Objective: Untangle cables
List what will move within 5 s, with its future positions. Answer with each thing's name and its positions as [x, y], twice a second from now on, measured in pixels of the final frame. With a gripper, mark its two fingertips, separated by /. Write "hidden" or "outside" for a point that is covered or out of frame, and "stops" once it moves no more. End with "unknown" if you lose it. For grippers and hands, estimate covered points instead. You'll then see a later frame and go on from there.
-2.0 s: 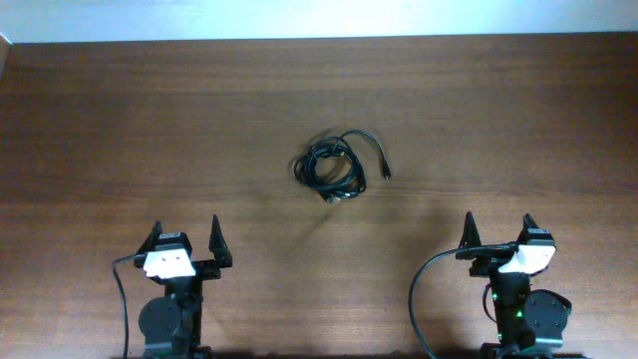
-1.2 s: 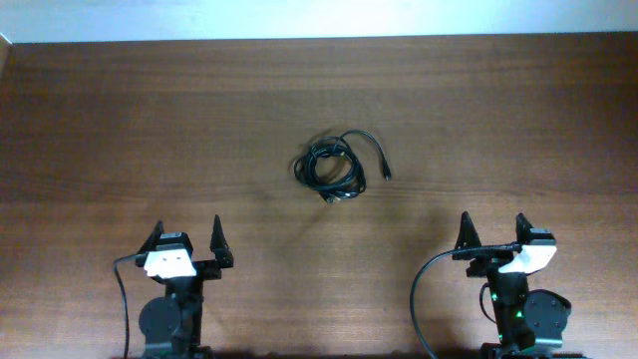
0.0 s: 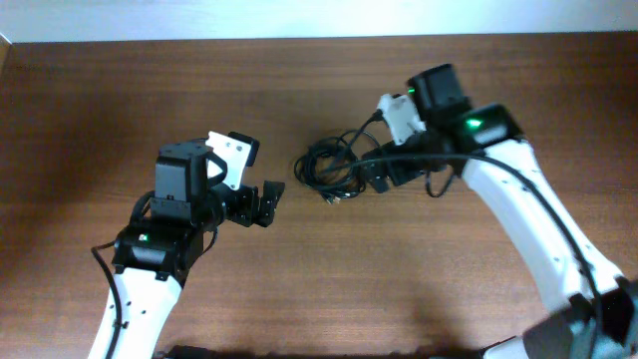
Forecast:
black cable 1: [337, 166] [337, 166] [337, 166] [337, 166] [337, 166] [337, 166] [340, 166] [350, 165] [356, 161] [362, 156] [372, 166]
black cable 2: [330, 170] [330, 170] [330, 170] [330, 170] [330, 170] [330, 170] [334, 170] [361, 164] [410, 151] [459, 137] [566, 143]
black cable 3: [329, 171] [329, 171] [329, 171] [329, 171] [329, 171] [329, 171] [333, 171] [360, 165] [408, 152] [455, 140] [564, 144]
robot's left gripper: [235, 171]/[282, 187] [235, 171]/[282, 187] [230, 173]/[277, 188] [229, 181]/[277, 195] [230, 178]/[277, 192] [230, 178]/[277, 192] [230, 181]/[277, 195] [238, 161]/[284, 178] [332, 162]/[335, 187] [301, 175]/[301, 175] [165, 184]/[165, 184]
robot's right gripper: [364, 176]/[406, 155] [356, 137]/[397, 114] [363, 85]/[411, 58] [449, 161]/[516, 138] [361, 200]/[394, 177] [358, 173]/[377, 156] [350, 152]/[378, 158] [396, 114]/[397, 114] [395, 122]/[395, 122] [461, 106]/[461, 106] outside

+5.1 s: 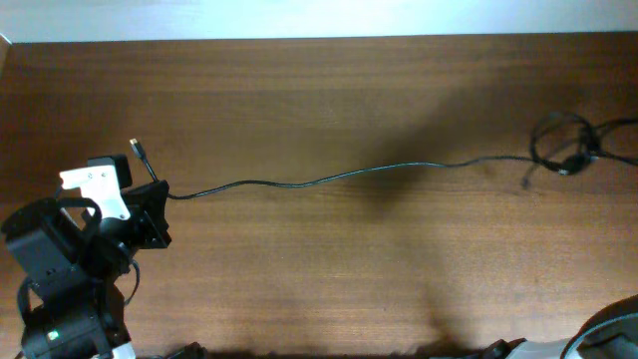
black cable 1: [374, 169] [291, 173] [286, 199] [295, 203] [308, 166] [328, 104] [480, 128] [534, 240] [537, 248] stops
black cable 2: [586, 146] [394, 180] [341, 188] [338, 187] [320, 187] [287, 189] stops
black cable 3: [584, 146] [394, 181] [341, 188] [340, 187] [326, 189] [302, 191] stops
robot's left gripper: [163, 185]/[163, 185] [180, 177]/[180, 177] [254, 141]/[291, 180] [246, 159]/[266, 174] [261, 108]/[261, 108] [283, 57]/[283, 57] [477, 87]/[477, 87] [455, 158]/[484, 198] [346, 113]/[398, 146] [299, 95]/[360, 123] [296, 99]/[357, 128]
robot's right gripper: outside [359, 116]/[373, 113] [369, 128]/[423, 109] [374, 143]/[427, 124] [371, 147]/[423, 127] [442, 115]/[500, 106] [542, 143]/[618, 145] [536, 147]/[611, 147] [534, 112]/[593, 132] [510, 173]/[522, 222] [472, 194]/[482, 213]

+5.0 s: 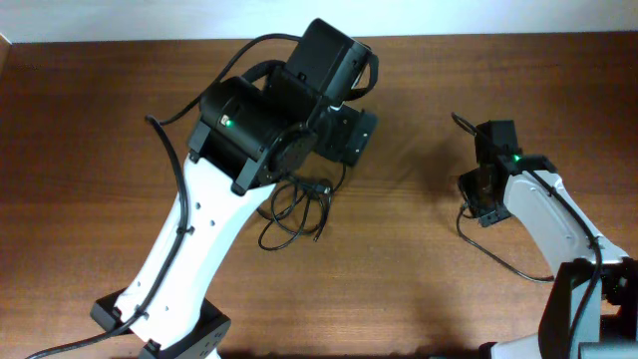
black cable 1: [537, 248] [579, 179] [602, 123] [597, 86] [592, 50] [576, 75] [566, 75] stops
robot's left gripper: [295, 99]/[356, 128] [292, 102]/[352, 133] [298, 94]/[358, 126] [302, 87]/[362, 120] [297, 88]/[357, 122] [295, 66]/[358, 97] [296, 62]/[359, 94] outside/[325, 11] [115, 161]/[196, 172] [284, 215]/[314, 245] [299, 146]/[299, 146]
robot's right gripper: [476, 201]/[479, 206] [611, 17]/[611, 17] outside [510, 107]/[545, 127] [538, 92]/[538, 92] [635, 44]/[635, 44] outside [520, 61]/[592, 43] [503, 58]/[567, 45] [460, 65]/[519, 44] [458, 65]/[515, 45]

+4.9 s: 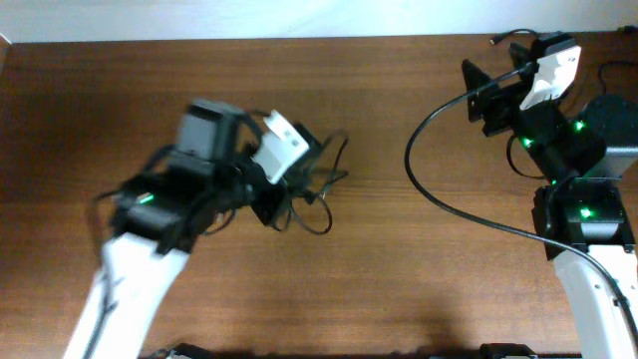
black cable 2: [289, 182] [249, 175] [236, 138] [266, 122] [309, 92] [419, 142] [459, 189] stops
black cable 3: [304, 189] [276, 229] [253, 187] [265, 186] [266, 186] [291, 191] [300, 190] stops
robot's left gripper: [309, 178]/[309, 178] [209, 40]/[209, 40] outside outside outside [483, 106]/[506, 132] [339, 61]/[392, 94] [282, 59]/[345, 88] [246, 55]/[315, 82] [243, 60]/[311, 87] [241, 68]/[309, 95]
robot's right gripper: [465, 63]/[508, 48] [405, 110]/[449, 95] [323, 158]/[354, 131] [480, 27]/[536, 10] [521, 18]/[587, 4] [579, 24]/outside [555, 37]/[614, 35] [431, 147]/[454, 124] [368, 213]/[374, 196] [384, 190]/[389, 175] [379, 244]/[376, 213]

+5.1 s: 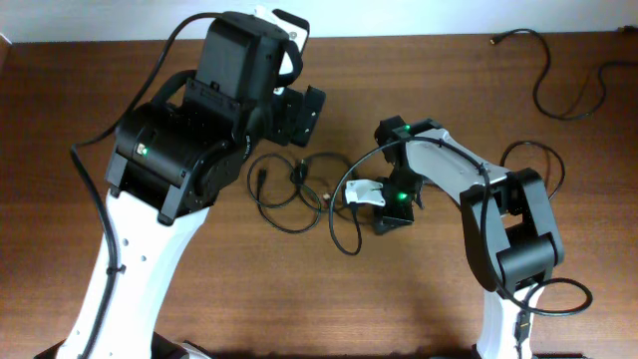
black cable 2: [461, 189] [515, 171] [584, 169] [572, 202] [553, 219] [553, 219] [561, 170] [568, 120] [591, 116] [598, 128] [598, 128]
robot's left gripper: [241, 70]/[308, 97] [238, 80]/[305, 108] [241, 72]/[308, 99] [240, 73]/[307, 100] [239, 76]/[305, 106] [235, 90]/[300, 121] [237, 99]/[300, 131] [234, 111]/[296, 143] [236, 110]/[298, 142] [246, 94]/[308, 126] [167, 28]/[242, 40]
robot's right gripper: [378, 232]/[378, 227] [482, 68]/[482, 68] outside [595, 146]/[621, 147] [627, 56]/outside [512, 124]/[562, 138] [525, 247]/[524, 293] [615, 151]/[615, 152] outside [544, 73]/[593, 71] [315, 165]/[340, 131]

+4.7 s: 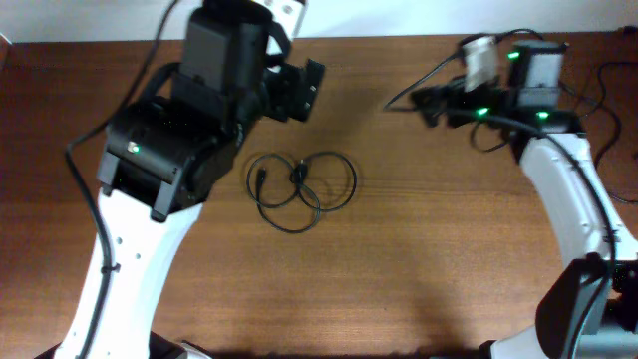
black cable 3: [300, 190] [300, 190] [300, 191] [299, 192] [341, 118] [394, 85] [428, 85] [441, 87] [438, 93] [432, 110] [418, 124]
robot's left gripper: [241, 40]/[311, 67] [144, 33]/[220, 42] [142, 48]/[217, 57] [142, 54]/[217, 63] [142, 54]/[217, 64] [258, 56]/[308, 78] [368, 57]/[374, 96] [436, 85]/[422, 132] [395, 37]/[402, 85] outside/[405, 42] [397, 4]/[399, 50]
robot's right gripper: [407, 98]/[444, 84] [292, 208]/[313, 175] [289, 221]/[307, 185] [308, 198]/[308, 198] [445, 28]/[445, 27] [436, 14]/[436, 14] [471, 6]/[471, 6] [471, 11]/[471, 11] [464, 21]/[464, 21] [480, 60]/[480, 60] [454, 52]/[454, 52]

